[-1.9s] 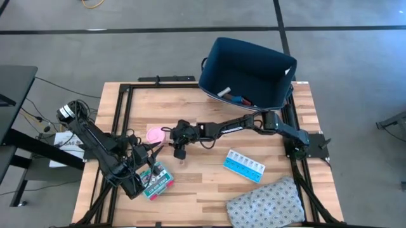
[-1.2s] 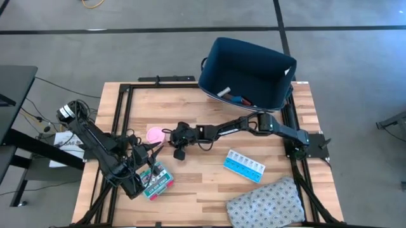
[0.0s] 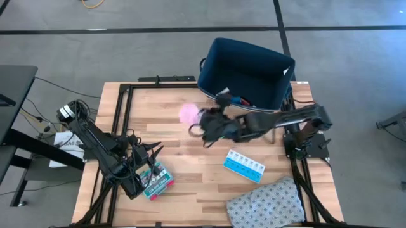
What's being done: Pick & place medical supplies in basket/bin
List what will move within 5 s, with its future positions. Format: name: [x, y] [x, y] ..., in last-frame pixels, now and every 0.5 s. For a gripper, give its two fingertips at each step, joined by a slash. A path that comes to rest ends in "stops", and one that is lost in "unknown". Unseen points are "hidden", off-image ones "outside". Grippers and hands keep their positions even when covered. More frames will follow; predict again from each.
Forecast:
clear jar with pink lid: [190, 115] [219, 99] [238, 88] [245, 88] [244, 88] [239, 88] stops
robot's left gripper: [161, 142]/[164, 145] [161, 142]/[164, 145] [161, 142]/[164, 145] [161, 142]/[164, 145] [161, 142]/[164, 145] [162, 143]/[164, 146] [167, 153]/[169, 156] [175, 188]/[176, 191] [173, 188]/[175, 190] [165, 192]/[167, 195] [165, 190]/[167, 193]
robot's right gripper: [204, 108]/[204, 108] [247, 58]/[247, 58] [250, 72]/[250, 71] [251, 83]/[254, 80] [254, 75]/[258, 71] [255, 86]/[259, 81] [244, 112]/[246, 106] [242, 120]/[243, 113] stops

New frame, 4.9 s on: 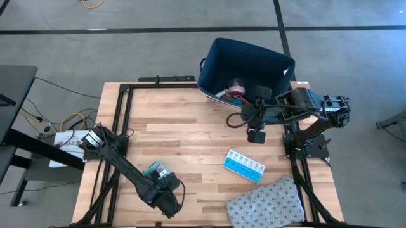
teal first aid box with pink latches: [155, 181] [155, 181] [154, 178] [154, 177] [155, 174] [153, 170] [153, 167] [174, 141] [208, 96] [232, 72] [238, 76]
robot's left gripper: [165, 191]/[167, 194] [165, 188]/[166, 190] [162, 187]/[163, 189] [162, 186]/[163, 186] [162, 185]/[163, 188] [161, 182]/[163, 185] [159, 179]/[160, 182] [175, 174]/[176, 174] [212, 118]/[212, 118] [232, 84]/[232, 85] [237, 90]/[237, 91]
robot's right gripper: [244, 118]/[244, 112] [243, 119]/[244, 112] [243, 119]/[244, 112] [243, 119]/[244, 112] [243, 119]/[244, 112] [243, 119]/[244, 112] [243, 119]/[244, 112] [244, 118]/[244, 112] [257, 91]/[260, 85] [265, 76]/[269, 70] [253, 64]/[257, 60]

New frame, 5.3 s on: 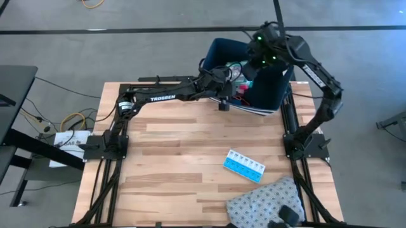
clear jar with pink lid: [237, 87] [237, 87] [238, 87] [246, 87] [260, 98] stops
teal first aid box with pink latches: [237, 76] [233, 79] [233, 78] [232, 94] stops
blue and white pill organizer: [244, 166] [244, 166] [244, 166] [244, 166] [244, 166] [244, 166] [244, 166] [244, 166] [244, 166] [239, 167] [221, 170]
robot's left gripper: [237, 87]/[237, 90] [232, 86]/[233, 88] [236, 85]/[236, 88] [233, 81]/[233, 83] [235, 66]/[236, 69] [207, 71]/[208, 74] [193, 104]/[194, 108] [173, 115]/[174, 119] [186, 142]/[187, 145] [198, 154]/[199, 157] [198, 155]/[199, 158]
robot's right gripper: [247, 66]/[249, 64] [242, 73]/[242, 73] [240, 79]/[240, 79] [244, 78]/[244, 78] [260, 78]/[260, 78] [269, 101]/[269, 101] [269, 135]/[269, 133] [275, 147]/[275, 147] [263, 166]/[263, 165] [259, 171]/[259, 171] [230, 173]/[230, 173]

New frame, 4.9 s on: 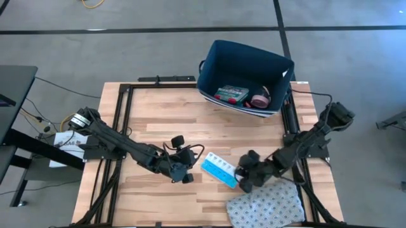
blue and white pill organizer: [221, 170] [221, 170] [221, 170] [221, 170] [220, 171] [219, 173] [219, 175] [218, 175] [217, 175] [215, 175] [207, 180]
robot's left gripper: [198, 154]/[199, 157] [208, 165]/[209, 168] [211, 173]/[212, 176] [209, 169]/[210, 172] [209, 168]/[209, 171] [203, 167]/[204, 170] [207, 172]/[207, 175] [202, 174]/[203, 176] [200, 172]/[201, 175] [201, 168]/[202, 171] [204, 168]/[204, 170]
robot's right gripper: [235, 173]/[235, 173] [224, 171]/[224, 171] [224, 164]/[224, 162] [226, 165]/[227, 159] [225, 162]/[228, 155] [221, 168]/[222, 162] [220, 167]/[222, 162] [222, 172]/[224, 166] [222, 172]/[224, 167] [219, 175]/[221, 169] [211, 181]/[213, 175]

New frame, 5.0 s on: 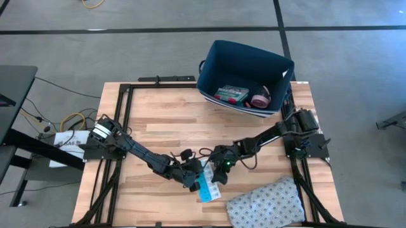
blue and white pill organizer: [207, 180] [205, 179] [204, 179] [202, 182] [201, 183] [202, 181] [202, 180] [203, 179] [202, 177] [201, 159] [216, 111]
robot's left gripper: [204, 168]/[204, 170] [199, 173]/[200, 176] [198, 181]/[198, 183] [196, 185]/[196, 185] [194, 187]/[194, 187] [195, 182]/[195, 182] [197, 180]/[197, 180] [198, 180]/[198, 180] [197, 182]/[197, 182] [195, 170]/[195, 170] [193, 160]/[193, 160]
robot's right gripper: [211, 181]/[213, 175] [210, 180]/[211, 175] [210, 179]/[212, 174] [206, 181]/[209, 176] [202, 185]/[204, 180] [205, 183]/[207, 178] [205, 182]/[207, 177] [205, 183]/[207, 178] [203, 180]/[204, 175] [203, 164]/[203, 160] [214, 126]/[214, 121]

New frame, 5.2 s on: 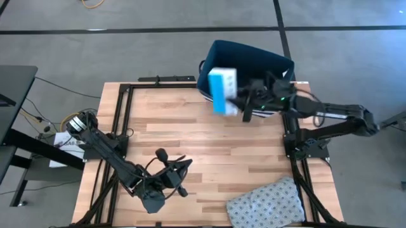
blue and white pill organizer: [223, 91] [251, 80] [250, 83] [247, 88] stops
robot's left gripper: [192, 159]/[192, 159] [192, 158]/[192, 158] [190, 155]/[190, 155] [161, 116]/[161, 116] [140, 111]/[140, 111] [147, 121]/[147, 121] [157, 139]/[157, 139] [155, 131]/[155, 131] [154, 138]/[154, 138] [155, 137]/[155, 137] [158, 132]/[158, 132]
robot's right gripper: [225, 101]/[226, 96] [250, 84]/[255, 82] [243, 87]/[250, 82] [259, 71]/[266, 64] [271, 111]/[272, 103] [261, 134]/[260, 126] [257, 142]/[255, 134] [256, 145]/[254, 136] [257, 147]/[255, 138] [255, 140]/[254, 132] [254, 138]/[254, 130]

